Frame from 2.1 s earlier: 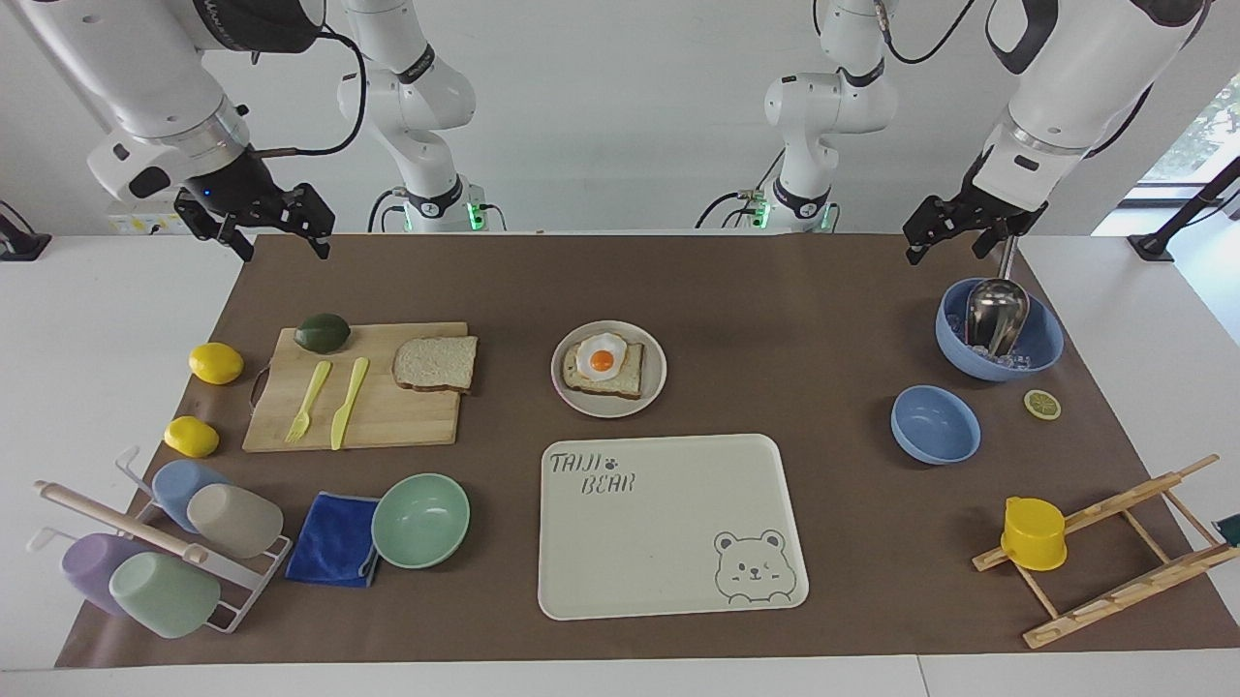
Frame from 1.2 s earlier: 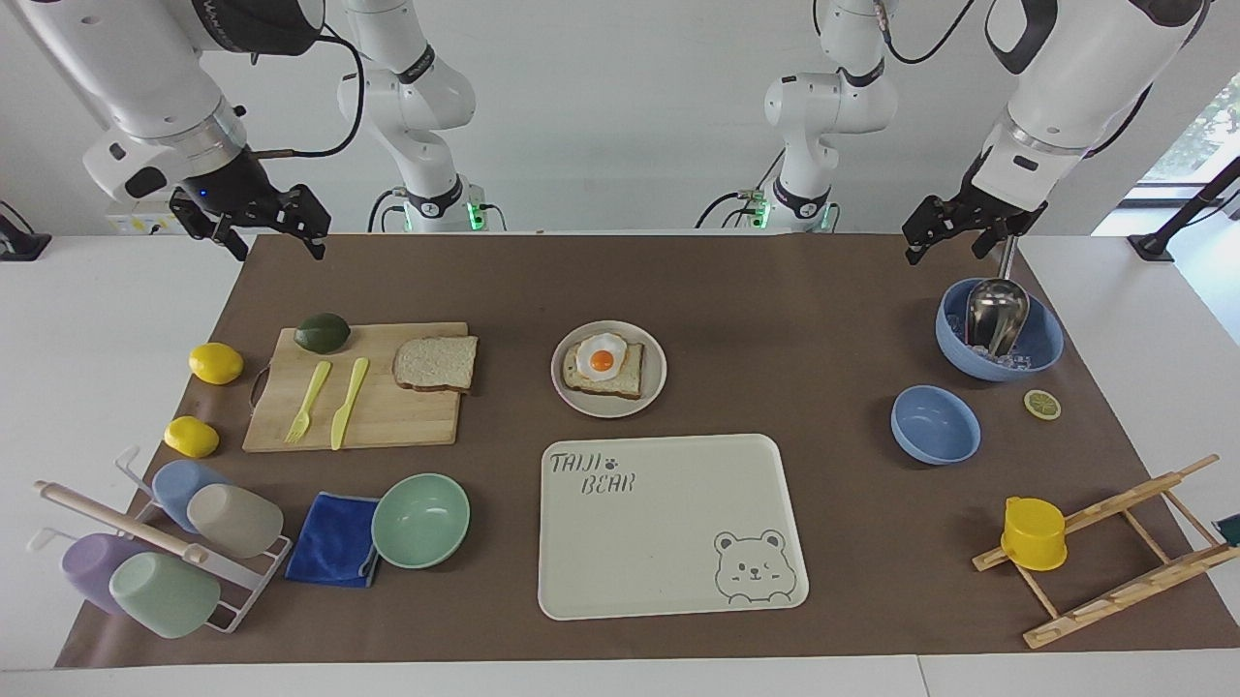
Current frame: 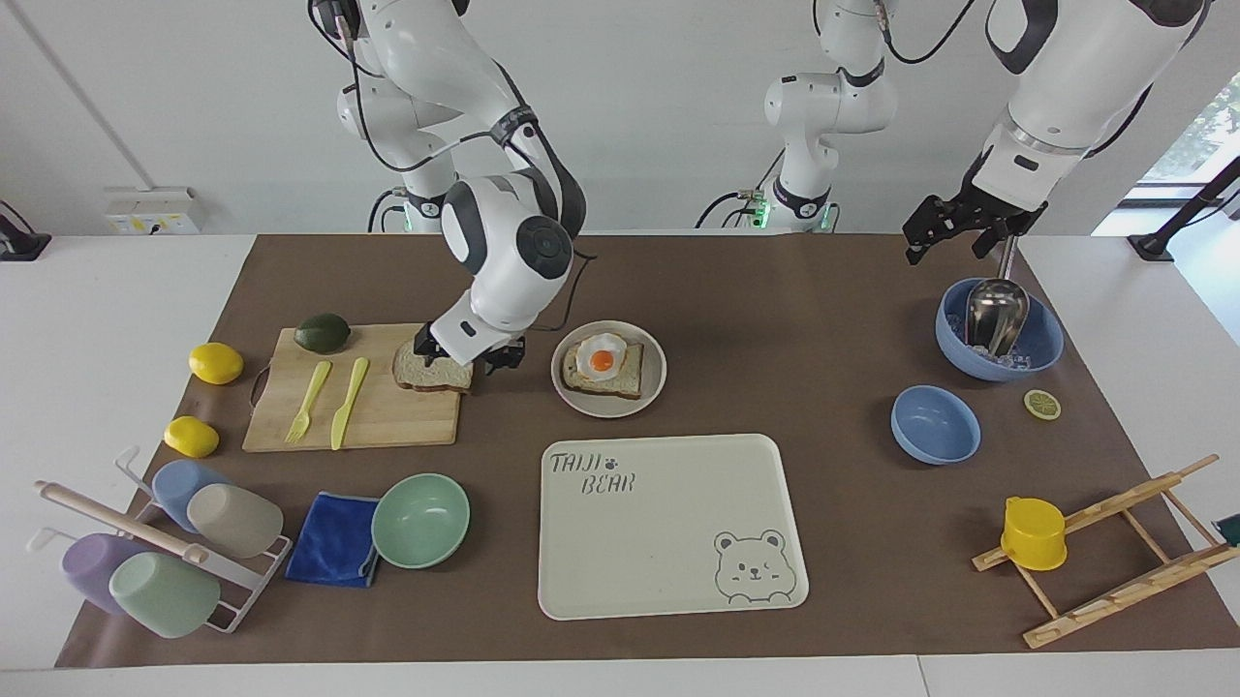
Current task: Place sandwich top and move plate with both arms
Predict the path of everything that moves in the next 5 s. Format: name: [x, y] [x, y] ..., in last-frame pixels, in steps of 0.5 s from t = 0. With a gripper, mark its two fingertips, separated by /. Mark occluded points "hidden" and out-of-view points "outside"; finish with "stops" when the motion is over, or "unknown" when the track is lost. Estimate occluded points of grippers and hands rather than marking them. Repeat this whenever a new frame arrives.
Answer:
plain bread slice: [434, 362] [434, 362] [434, 362] [434, 362] [429, 361] [437, 331] [491, 311] [562, 335] [595, 354] [595, 361] [595, 368]
robot's right gripper: [429, 362]/[485, 370] [437, 371]/[487, 379] [446, 366]/[488, 373] [452, 367]/[480, 371] [461, 364]/[467, 365] [450, 311]/[454, 312] [512, 296]/[515, 296] [611, 327]/[615, 328] [621, 341]/[624, 342] [621, 347]/[624, 347] [614, 358]/[637, 362]

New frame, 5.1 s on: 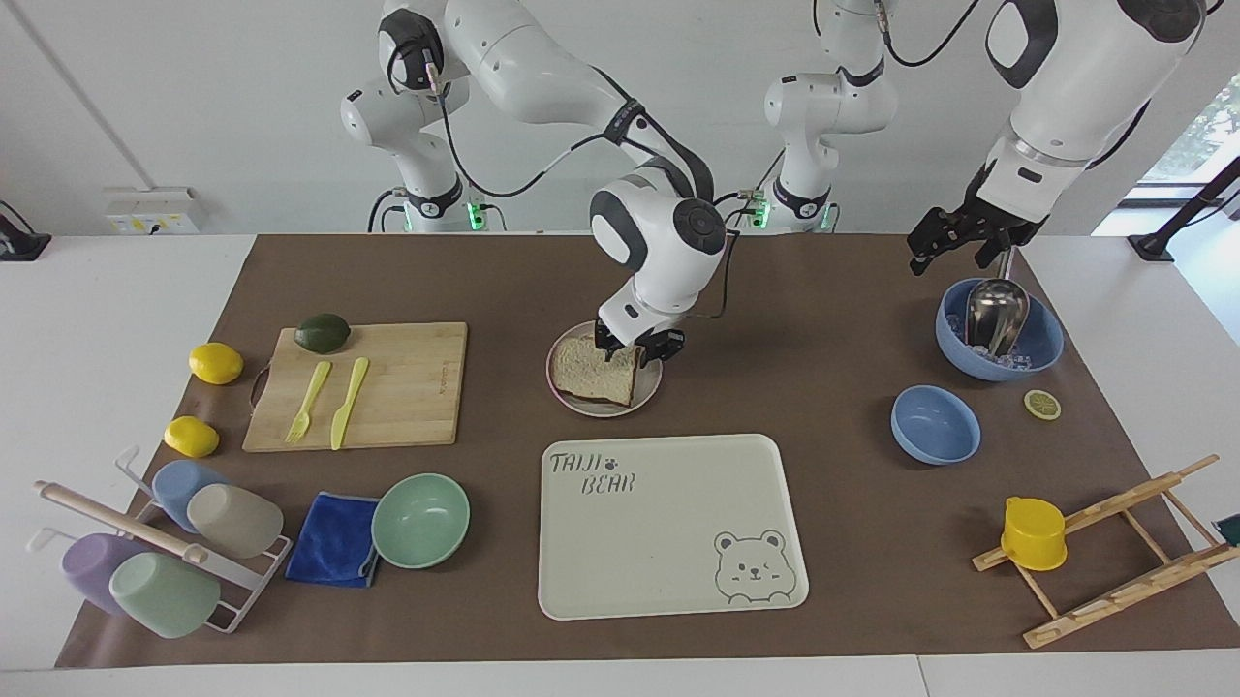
plain bread slice: [595, 370] [595, 370] [595, 370] [595, 370] [595, 370] [595, 370] [595, 370] [597, 376] [606, 386] [637, 406] [656, 459]
round beige plate: [604, 368] [604, 368] [604, 368] [604, 368] [604, 368] [604, 368] [604, 368] [606, 373] [613, 381] [642, 399] [659, 450]
bread slice with fried egg: [599, 366] [599, 366] [599, 366] [599, 366] [599, 366] [599, 366] [599, 366] [600, 370] [607, 377] [636, 393] [653, 444]
robot's left gripper: [921, 269]/[981, 261] [906, 292]/[963, 285] [797, 337]/[849, 336] [709, 377]/[758, 380] [662, 372]/[709, 377] [644, 375]/[690, 380] [647, 378]/[680, 381] [654, 376]/[657, 376] [663, 376]/[666, 376] [698, 389]/[700, 389] [713, 435]/[716, 434]
robot's right gripper: [609, 358]/[639, 363] [590, 353]/[645, 362] [439, 320]/[505, 327] [308, 277]/[380, 280] [265, 262]/[337, 262] [233, 262]/[303, 261] [237, 263]/[307, 263] [242, 267]/[312, 264] [248, 267]/[318, 262] [228, 275]/[300, 276] [224, 273]/[297, 275]

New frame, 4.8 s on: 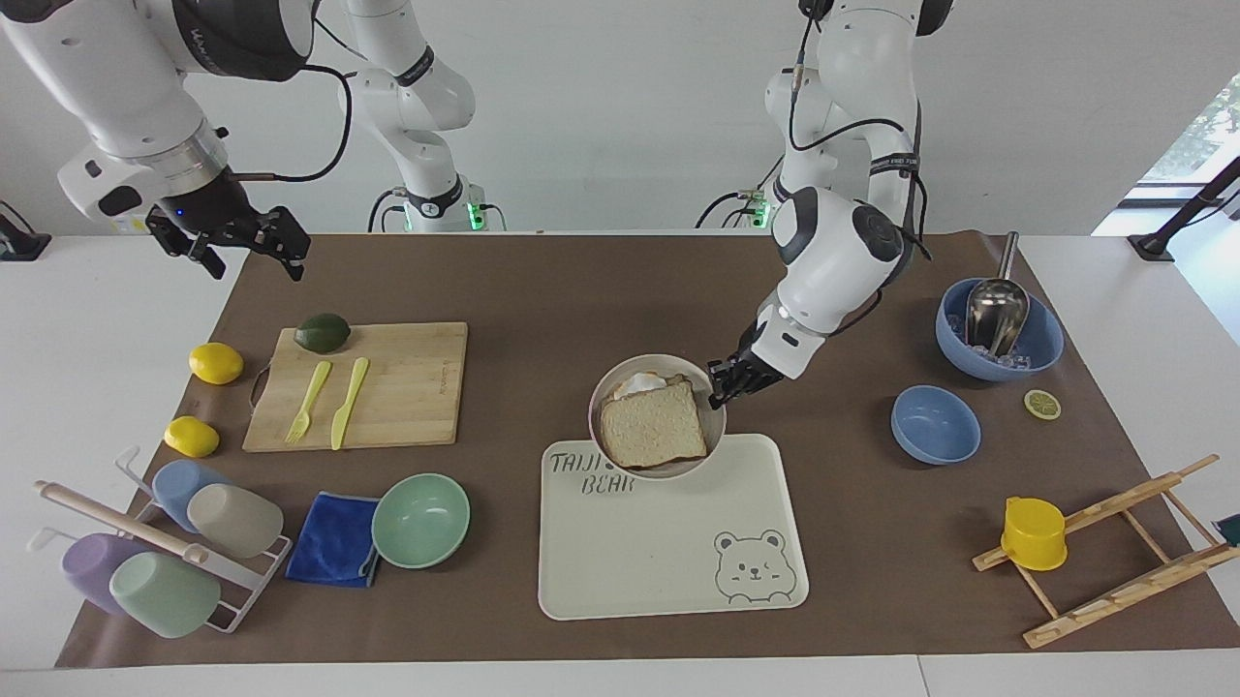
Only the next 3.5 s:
plain bread slice: [653, 424] [658, 496] [680, 525] stops
round beige plate: [657, 416] [660, 485] [680, 515] stops
bread slice with fried egg: [651, 410] [655, 479] [674, 507] stops
robot's left gripper: [715, 405]/[717, 405] [717, 468]/[719, 467] [735, 492]/[737, 491] [728, 490]/[732, 489] [715, 483]/[754, 473] [780, 444]/[828, 432] [843, 374]/[896, 361] [893, 305]/[949, 297]
robot's right gripper: [223, 273]/[296, 275] [223, 271]/[297, 272] [223, 270]/[296, 271] [232, 271]/[305, 270] [232, 271]/[305, 270] [237, 261]/[309, 259] [240, 251]/[311, 249] [240, 250]/[311, 248]

